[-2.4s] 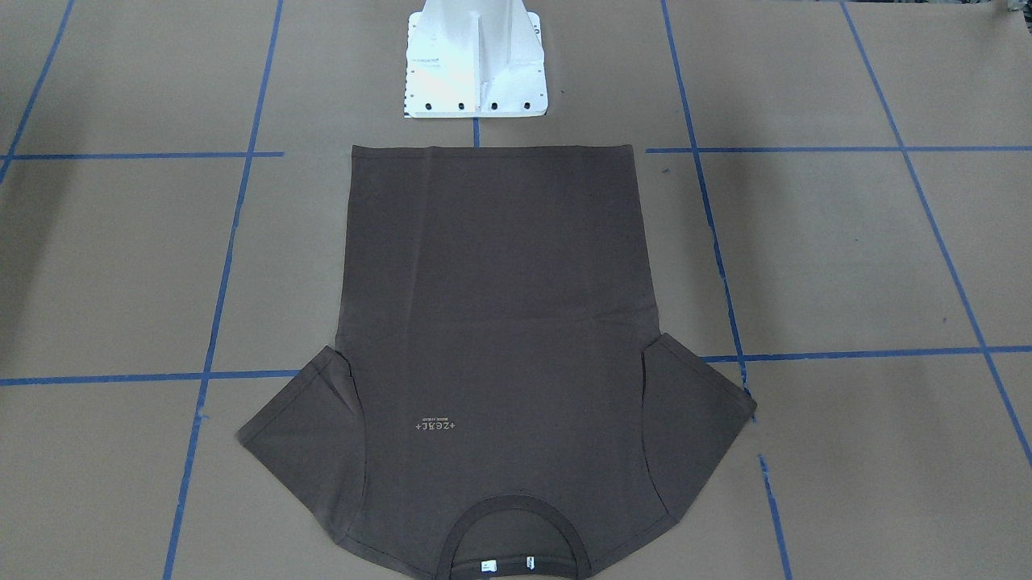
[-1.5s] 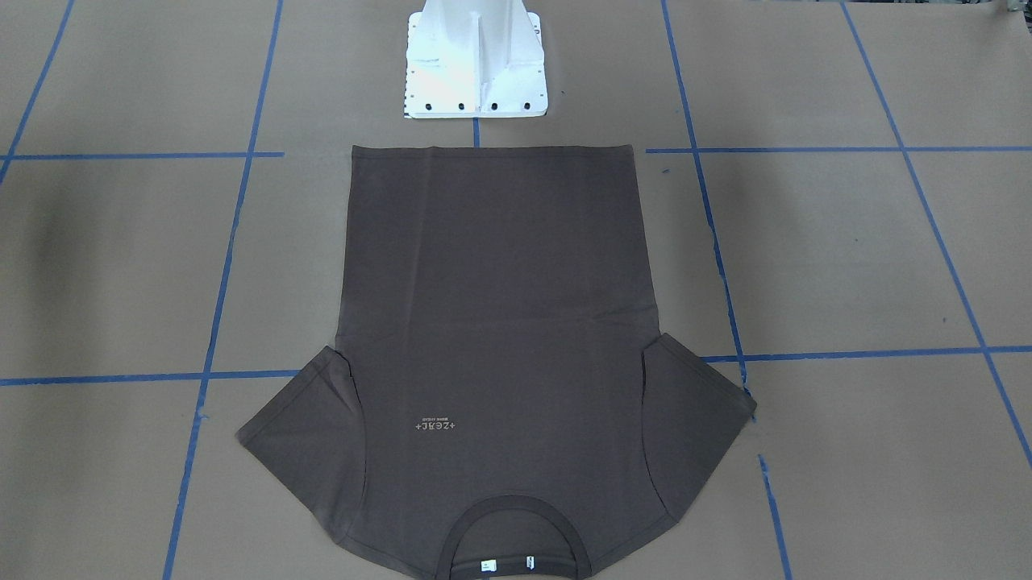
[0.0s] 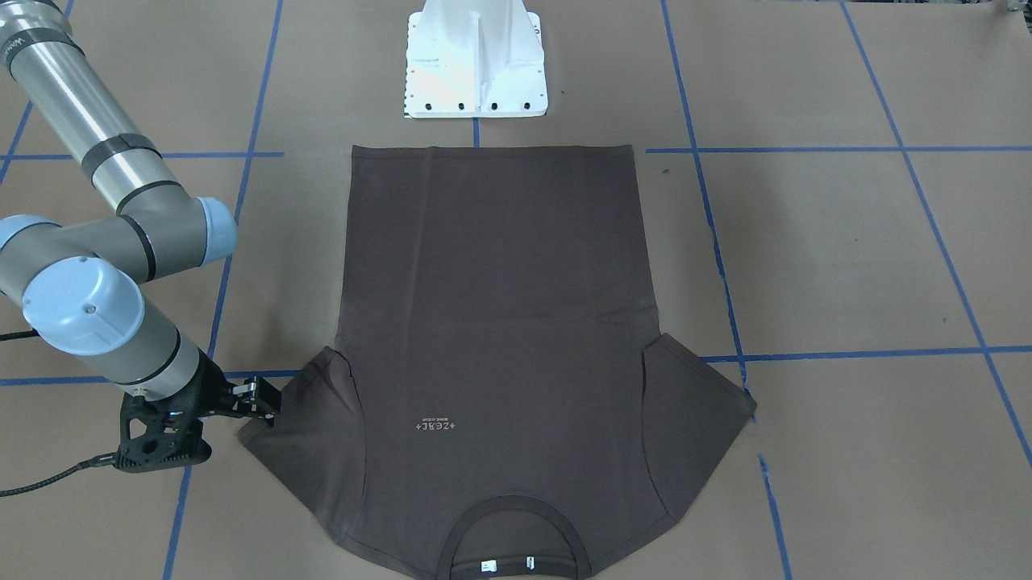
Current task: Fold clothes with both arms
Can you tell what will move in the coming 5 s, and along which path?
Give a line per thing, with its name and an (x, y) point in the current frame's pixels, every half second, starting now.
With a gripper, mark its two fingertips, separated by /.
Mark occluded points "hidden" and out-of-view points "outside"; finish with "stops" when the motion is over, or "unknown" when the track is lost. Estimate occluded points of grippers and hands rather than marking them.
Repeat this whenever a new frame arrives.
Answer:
robot's left gripper: outside outside outside outside outside outside outside outside outside (951, 366)/(885, 360) (811, 393)/(754, 399)
robot's right gripper: (271, 421)/(205, 431) (279, 429)/(216, 440) (284, 424)/(225, 433) (278, 427)/(239, 434) (267, 436)/(266, 436) (317, 445)/(316, 445) (408, 436)/(407, 437) (438, 428)/(408, 440) (440, 409)/(374, 429) (346, 358)/(273, 367) (284, 333)/(210, 341)

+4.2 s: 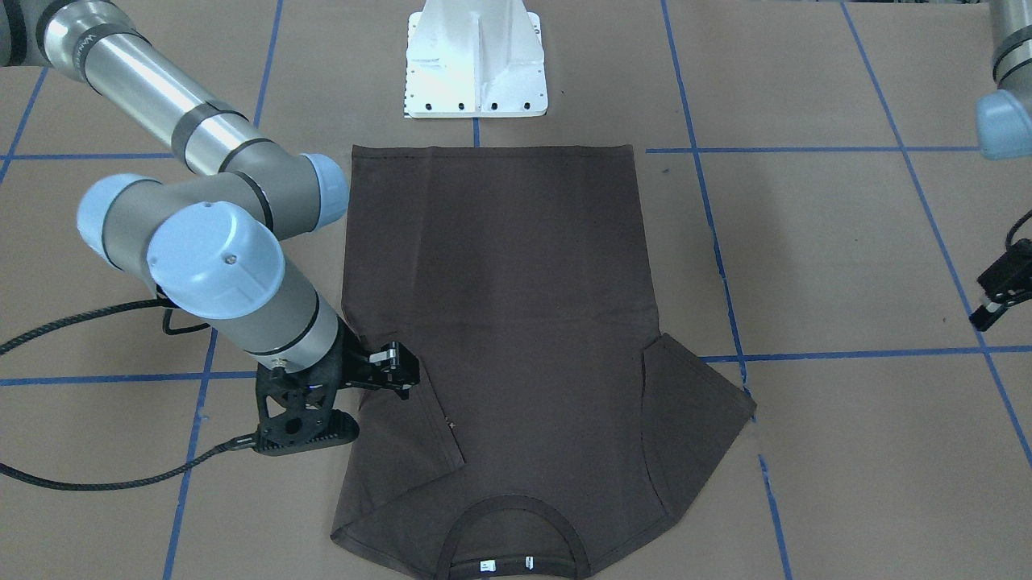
robot's left gripper: outside/(980, 326) (882, 384)/(819, 385) (792, 398)/(736, 406) (777, 405)/(725, 414) (761, 402)/(714, 409) (751, 404)/(718, 409) (728, 406)/(726, 406) (688, 419)/(686, 419) (629, 427)/(627, 427) (577, 418)/(575, 419) (576, 397)/(535, 404)
robot's right gripper: (406, 393)/(335, 407) (308, 342)/(235, 350) (281, 333)/(208, 341) (291, 331)/(218, 339) (294, 330)/(222, 338) (296, 329)/(224, 337) stops

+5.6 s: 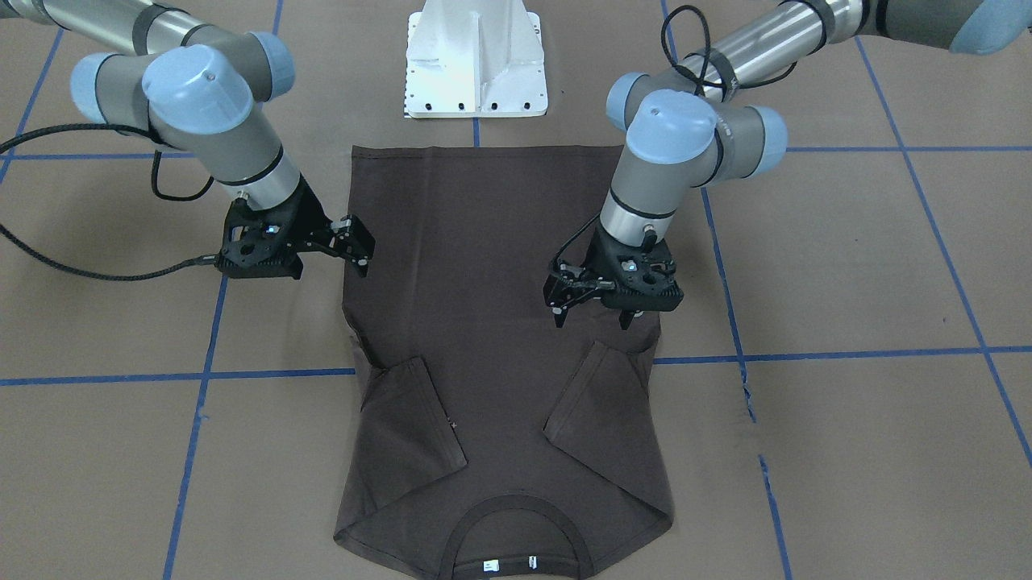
robot's left gripper: (616, 329)/(557, 327) (652, 295)/(593, 289) (656, 293)/(597, 287) (656, 293)/(597, 287) (657, 293)/(598, 287) (657, 293)/(598, 287) (666, 289)/(608, 284) (683, 216)/(632, 217) (645, 161)/(606, 171) (638, 146)/(600, 158) (638, 146)/(603, 158)
robot's right gripper: (361, 275)/(301, 277) (391, 187)/(340, 184) (379, 163)/(331, 159) (382, 154)/(336, 150) (378, 154)/(348, 152) (364, 153)/(363, 152) (365, 149)/(363, 149) stops

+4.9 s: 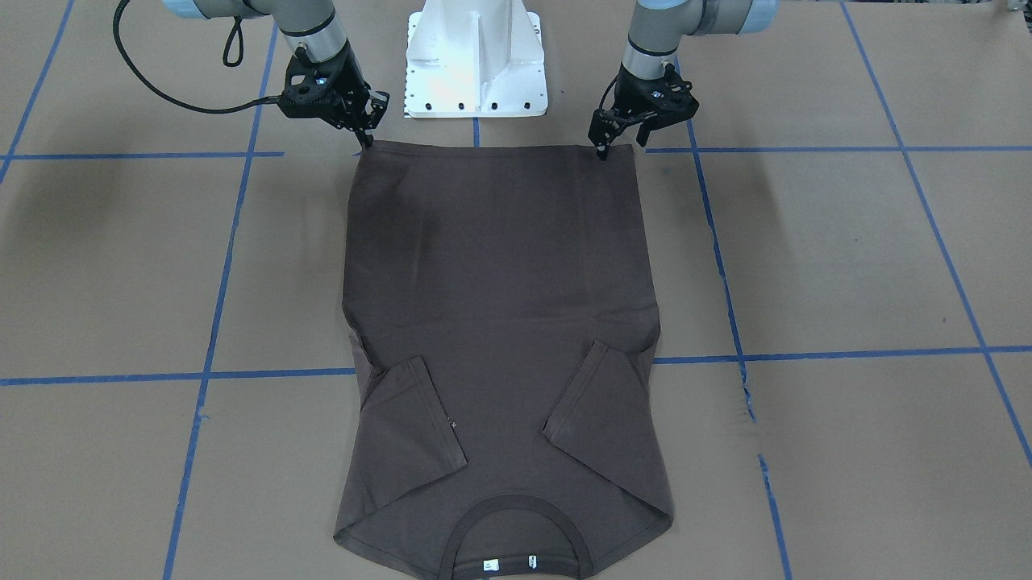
dark brown T-shirt: (503, 362) (503, 361) (503, 355) (504, 309) (504, 280) (501, 269) (503, 280) (508, 308) (514, 336) (514, 345) (514, 348)
robot's left gripper: (638, 146)/(601, 158) (636, 151)/(612, 159) (624, 151)/(623, 152) (617, 109)/(616, 109) (599, 47)/(598, 47) (601, 55)/(600, 55) (625, 116)/(623, 116) (649, 222)/(648, 222) (688, 310)/(687, 310) (708, 341)/(707, 341) (699, 352)/(698, 352)
robot's right gripper: (369, 145)/(368, 145) (369, 145)/(368, 145) (368, 145)/(367, 145) (353, 122)/(351, 122) (331, 71)/(330, 71) (337, 83)/(336, 83) (335, 179)/(334, 179) (342, 286)/(340, 287) (355, 387)/(353, 387) (346, 424)/(345, 424) (359, 439)/(357, 439)

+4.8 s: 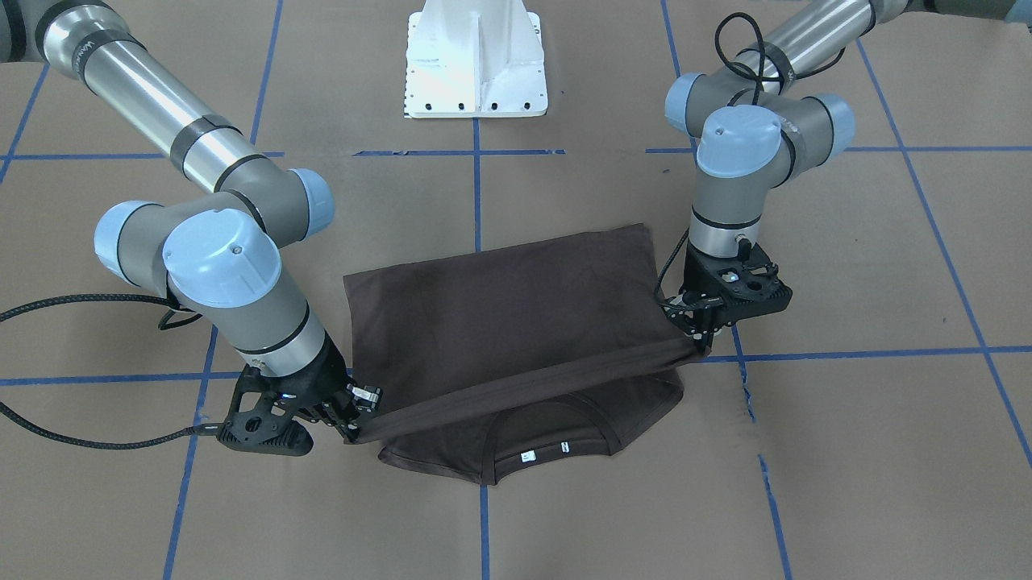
dark brown T-shirt: (514, 348) (514, 348) (514, 349) (514, 350) (514, 350) (514, 350) (515, 350) (506, 342) (458, 304) (411, 267) (387, 248)
robot's left gripper: (703, 347)/(701, 347) (701, 354)/(699, 354) (701, 355)/(699, 355) (706, 351)/(678, 356) (712, 334)/(650, 342) (708, 330)/(646, 337) (705, 327)/(643, 333) (703, 322)/(640, 328) (698, 321)/(635, 327) (693, 318)/(630, 322) (678, 302)/(616, 305)
robot's right gripper: (354, 432)/(352, 432) (358, 442)/(357, 441) (366, 440)/(364, 440) (386, 427)/(349, 426) (388, 351)/(330, 354) (387, 298)/(332, 301) (383, 289)/(333, 291) (367, 292)/(354, 293) (323, 267)/(322, 267) (286, 154)/(285, 155) (329, 85)/(308, 88)

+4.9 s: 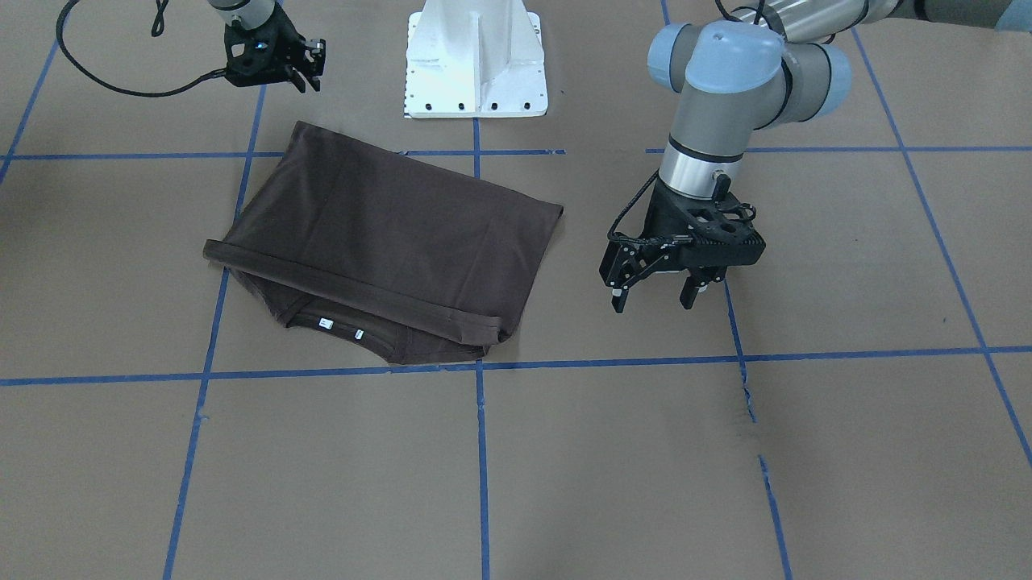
dark brown T-shirt: (387, 248) (387, 248) (387, 248) (387, 248) (387, 248) (390, 252) (394, 255) (429, 283) (474, 319) (480, 328) (479, 334)
robot's left gripper: (682, 306)/(619, 309) (638, 257)/(584, 263) (585, 196)/(545, 214) (572, 193)/(534, 211) (567, 201)/(540, 215) (554, 209)/(551, 210) (564, 223)/(563, 223) (615, 292)/(614, 293) (620, 425)/(619, 425) (588, 472)/(582, 474) (633, 473)/(586, 482)
robot's right gripper: (316, 89)/(308, 90) (356, 98)/(311, 105) (366, 115)/(317, 125) (364, 120)/(314, 130) (362, 121)/(313, 130) (361, 122)/(312, 131) (361, 123)/(312, 132) (360, 123)/(311, 132) (366, 120)/(316, 130) (367, 122)/(318, 132) (370, 137)/(320, 145)

